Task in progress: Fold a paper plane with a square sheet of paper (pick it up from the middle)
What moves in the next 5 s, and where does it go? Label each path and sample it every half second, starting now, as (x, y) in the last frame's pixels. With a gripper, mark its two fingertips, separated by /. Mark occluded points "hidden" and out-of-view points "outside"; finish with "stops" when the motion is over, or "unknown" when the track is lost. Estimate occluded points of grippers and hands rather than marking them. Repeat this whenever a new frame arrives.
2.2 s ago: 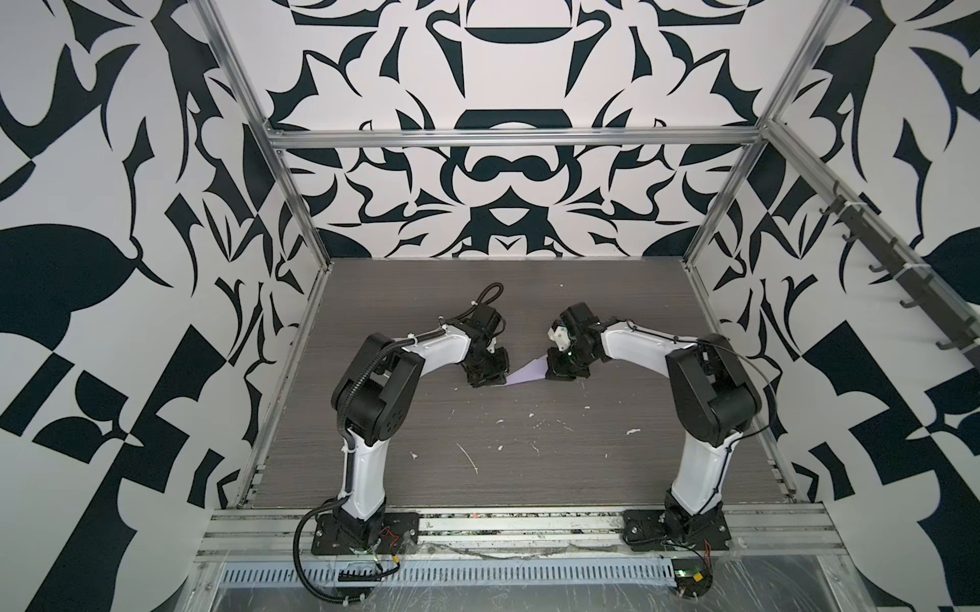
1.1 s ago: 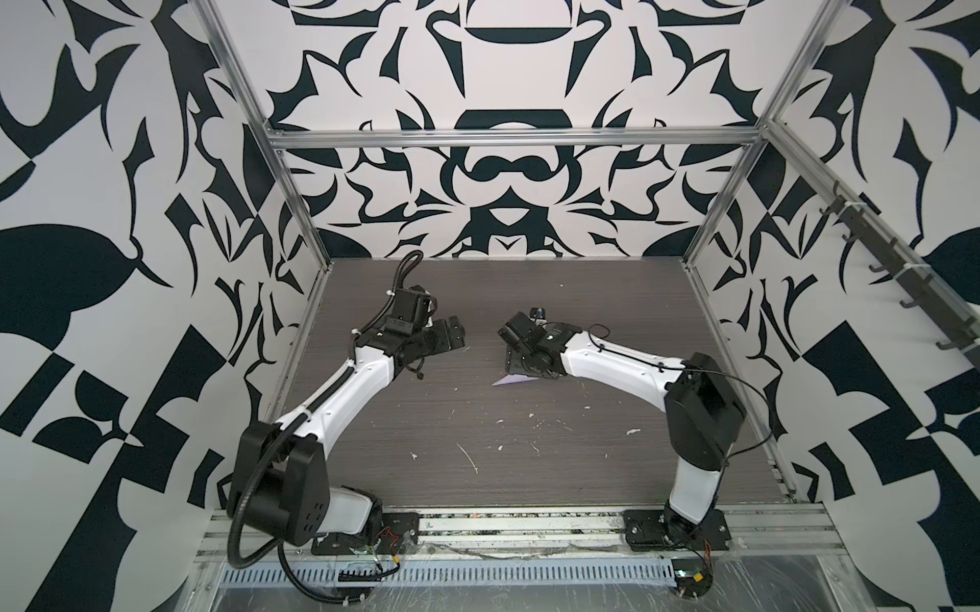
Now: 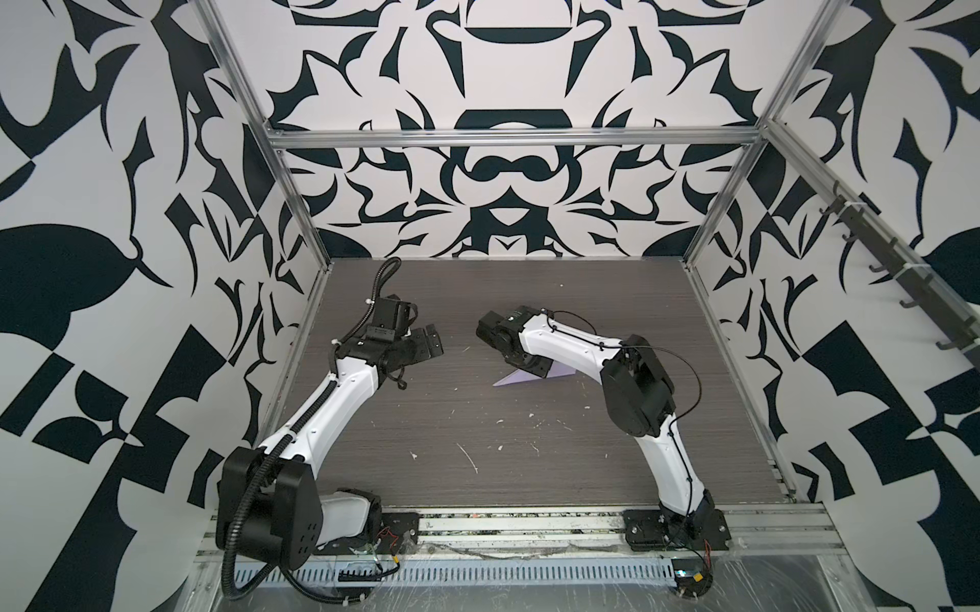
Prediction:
purple paper plane: (541, 370) (539, 373) (522, 371) (474, 362) (479, 370) stops
robot's left gripper: (401, 352)/(438, 340) (401, 353)/(438, 341) (400, 354)/(437, 340) (414, 356)/(442, 335) (448, 365)/(471, 348) (465, 366)/(484, 354) (471, 363)/(487, 355) (462, 372)/(482, 364) (464, 377)/(483, 368) (466, 383)/(485, 375) (467, 390)/(486, 380)
robot's right gripper: (532, 360)/(547, 366) (539, 369)/(547, 372) (537, 356)/(537, 356) (481, 353)/(481, 353) (491, 365)/(494, 366) (490, 372)/(496, 374) stops

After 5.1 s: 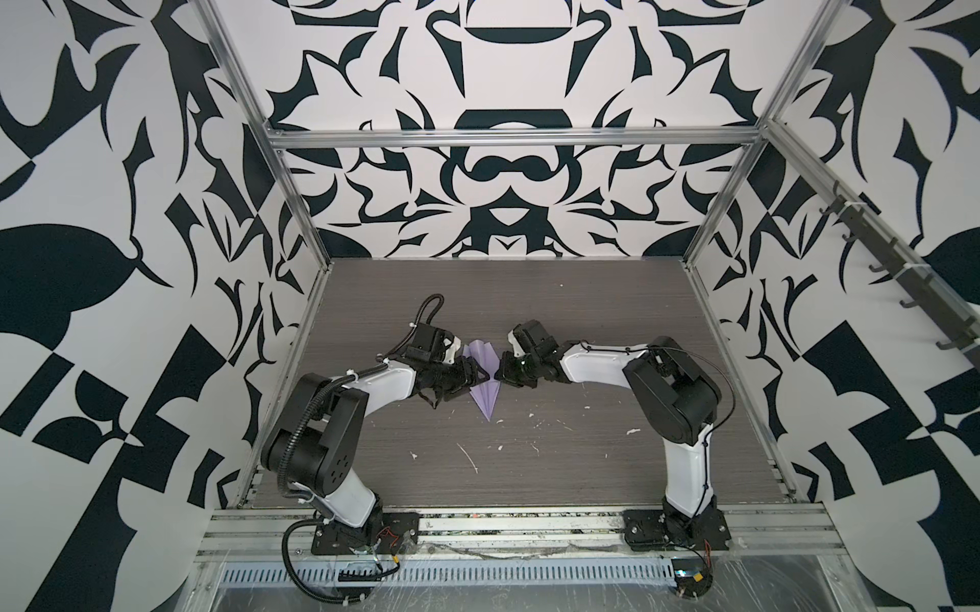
purple paper plane: (482, 376) (481, 377) (480, 377) (478, 376) (479, 375) (472, 375) (462, 375) (462, 375) (475, 361) (499, 341) (504, 342)
robot's left gripper: (471, 388)/(488, 377) (479, 388)/(494, 379) (478, 394)/(492, 387) (476, 393)/(487, 388) (477, 390)/(483, 387) (474, 379)/(474, 379) (458, 384)/(463, 384) (456, 388)/(464, 388) (465, 376)/(466, 376) (502, 350)/(503, 350) (502, 354)/(506, 354)
robot's right gripper: (495, 377)/(496, 377) (492, 375)/(493, 375) (485, 374)/(487, 375) (484, 373)/(486, 374) (486, 372)/(488, 373) (511, 357)/(515, 359) (534, 358)/(539, 359) (534, 357)/(539, 359) (537, 356)/(543, 358) (567, 358)/(572, 360) (569, 366)/(574, 368)

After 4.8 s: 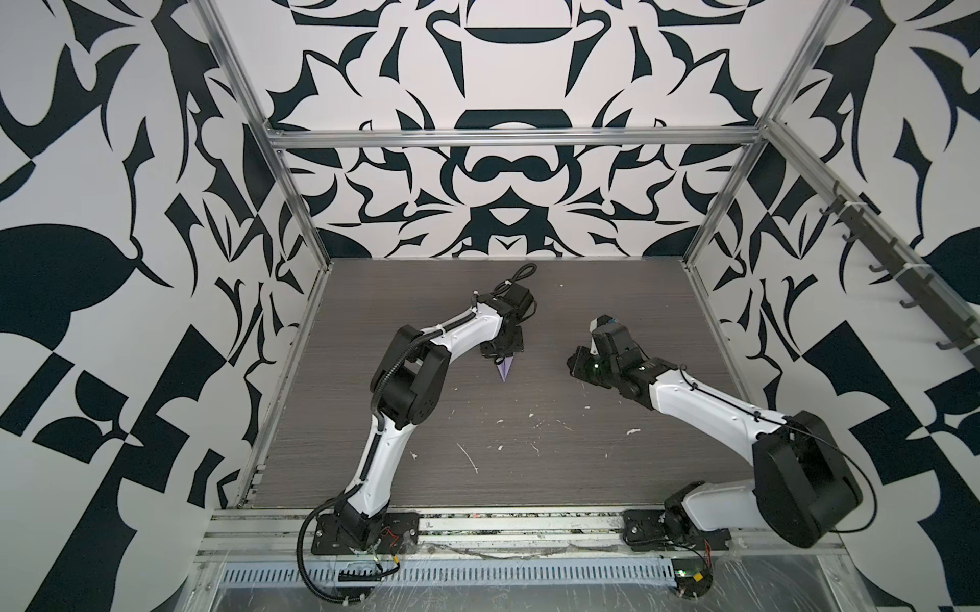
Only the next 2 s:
robot's left gripper: (503, 352)/(506, 352) (501, 354)/(506, 354) (495, 338)/(512, 336) (409, 316)/(448, 306) (321, 379)/(359, 356)
robot's right gripper: (568, 362)/(574, 364) (569, 366)/(574, 368) (575, 356)/(588, 360) (609, 311)/(647, 318) (640, 350)/(680, 356)

